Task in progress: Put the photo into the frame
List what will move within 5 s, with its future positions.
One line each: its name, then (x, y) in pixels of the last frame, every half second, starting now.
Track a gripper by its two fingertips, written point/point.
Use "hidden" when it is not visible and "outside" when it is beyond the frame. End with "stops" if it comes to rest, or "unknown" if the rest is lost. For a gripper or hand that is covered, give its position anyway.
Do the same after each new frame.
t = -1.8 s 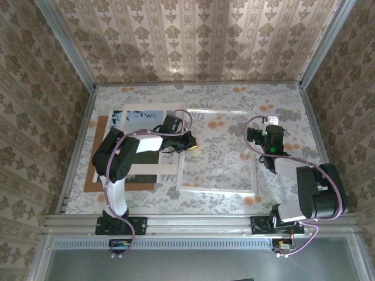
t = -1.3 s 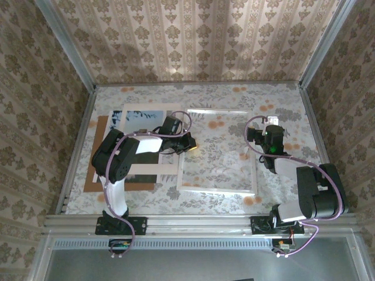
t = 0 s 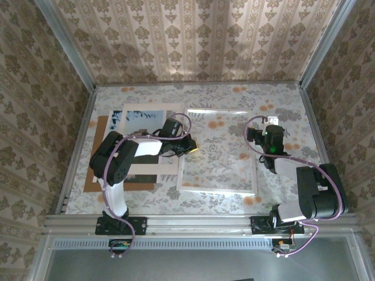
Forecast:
clear plastic pane: (218, 148) (218, 148) (219, 146) (223, 144) (223, 143) (223, 142) (223, 140) (222, 140) (220, 142) stops
robot's left gripper: (197, 148)/(197, 148) (198, 148)/(198, 148) (198, 146)/(198, 145) (204, 139)/(204, 139) (204, 140)/(204, 139) (210, 133)/(210, 133) (210, 132)/(210, 132) (205, 134)/(205, 134) (203, 138)/(203, 138) stops
robot's right gripper: (253, 128)/(274, 129) (253, 128)/(274, 129) (253, 128)/(274, 129) (259, 120)/(280, 124) (257, 123)/(278, 126) (259, 118)/(279, 122) (256, 114)/(278, 118) (251, 118)/(272, 121) stops

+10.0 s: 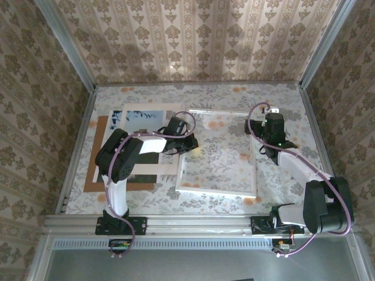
robot's right gripper: (250, 121)/(271, 123) (250, 121)/(271, 123) (250, 121)/(271, 123) (250, 121)/(271, 123) (250, 121)/(271, 123) (250, 121)/(271, 123) (250, 121)/(271, 123) (250, 121)/(271, 123) (250, 123)/(270, 126) (253, 144)/(264, 148) (254, 155)/(263, 159)

